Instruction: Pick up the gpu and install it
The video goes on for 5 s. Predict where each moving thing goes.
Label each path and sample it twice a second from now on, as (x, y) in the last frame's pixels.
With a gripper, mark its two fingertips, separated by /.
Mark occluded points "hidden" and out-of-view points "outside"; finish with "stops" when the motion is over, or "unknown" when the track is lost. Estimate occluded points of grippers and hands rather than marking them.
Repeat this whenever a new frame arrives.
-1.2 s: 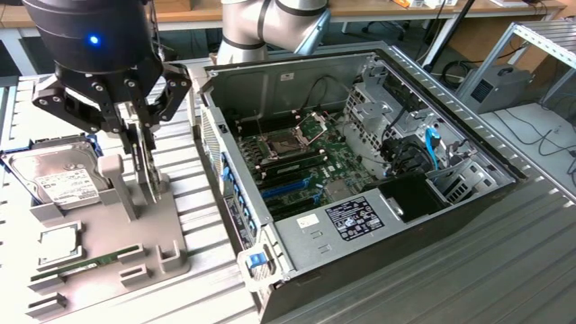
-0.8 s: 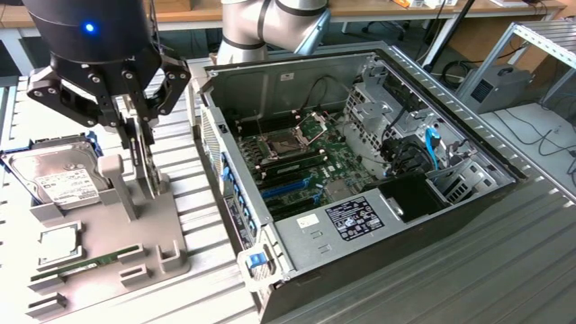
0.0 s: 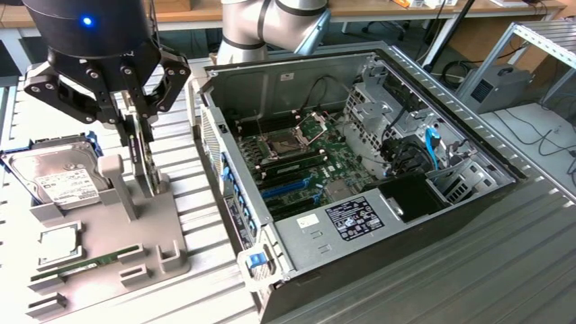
graphics card: (140, 145) (141, 143) (142, 142) (142, 140) (143, 139) (153, 136) (165, 132) (179, 128) (196, 125) (213, 122) (230, 118)
gripper: (147, 137)/(131, 140) (148, 137)/(131, 140) (149, 136)/(133, 139) (150, 131)/(133, 134) (150, 130)/(134, 133) (155, 129)/(139, 132) (168, 127)/(152, 129) (185, 123)/(169, 126) (200, 119)/(185, 122) (218, 115)/(203, 118) (239, 111)/(225, 113)

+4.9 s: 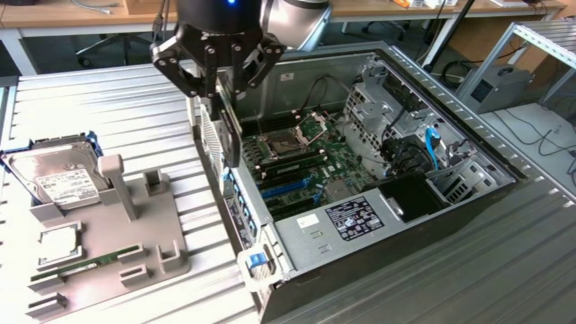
graphics card: (227, 119) (244, 116) (261, 112) (278, 109) (295, 106) (309, 102) (323, 98) (336, 94) (350, 90) (358, 87) (366, 84)
gripper: (235, 111)/(222, 114) (250, 108)/(237, 110) (266, 105)/(253, 107) (283, 101)/(271, 103) (297, 98)/(285, 100) (315, 94)/(305, 96) (328, 91)/(318, 93) (341, 88)/(331, 90) (356, 85)/(346, 87) (364, 84)/(354, 85) (375, 82)/(366, 83)

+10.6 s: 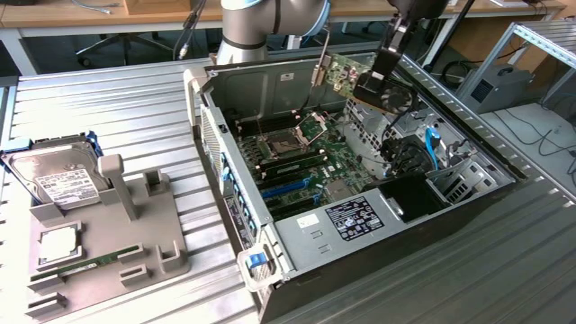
graphics card: (365, 83) (364, 84) (363, 86) (362, 87) (362, 89) (361, 90) (361, 92) (360, 94) (360, 95) (358, 95) (354, 96)
gripper: (374, 80)/(372, 86) (373, 81)/(372, 87) (372, 81)/(372, 88) (371, 82)/(373, 89) (370, 83)/(373, 90) (369, 84)/(373, 91) (368, 85)/(373, 92) (367, 85)/(374, 92) (367, 86)/(374, 92) (366, 86)/(372, 93) (361, 87)/(368, 94)

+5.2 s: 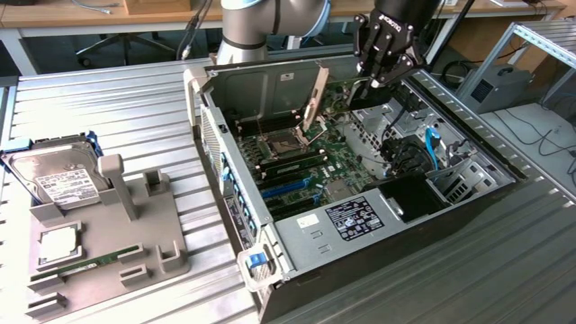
graphics card: (353, 96) (348, 98) (343, 99) (338, 100) (333, 102) (329, 104) (326, 105) (325, 106) (323, 108) stops
gripper: (359, 87)/(365, 94) (355, 88)/(361, 95) (350, 89)/(356, 96) (345, 91)/(351, 98) (341, 92)/(347, 99) (337, 94)/(343, 101) (335, 95)/(341, 102) (334, 97)/(340, 104) (332, 98)/(338, 106) stops

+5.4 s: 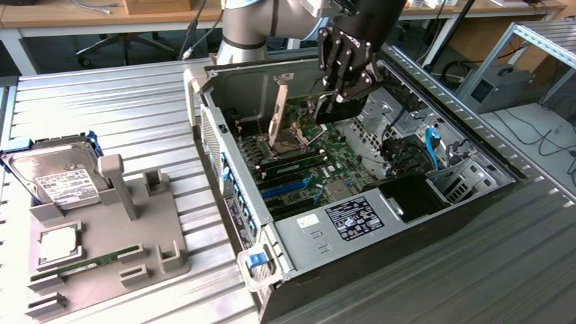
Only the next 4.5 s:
graphics card: (319, 112) (316, 114) (315, 115) (315, 115) (315, 115) (314, 115) (313, 116) (312, 117) (310, 122) (309, 125)
gripper: (327, 101)/(333, 109) (325, 103)/(330, 111) (323, 105)/(329, 113) (323, 105)/(329, 113) (323, 105)/(329, 113) (323, 106)/(328, 113) (320, 106)/(326, 114) (320, 107)/(325, 114) (319, 112)/(324, 119) (317, 117)/(322, 124)

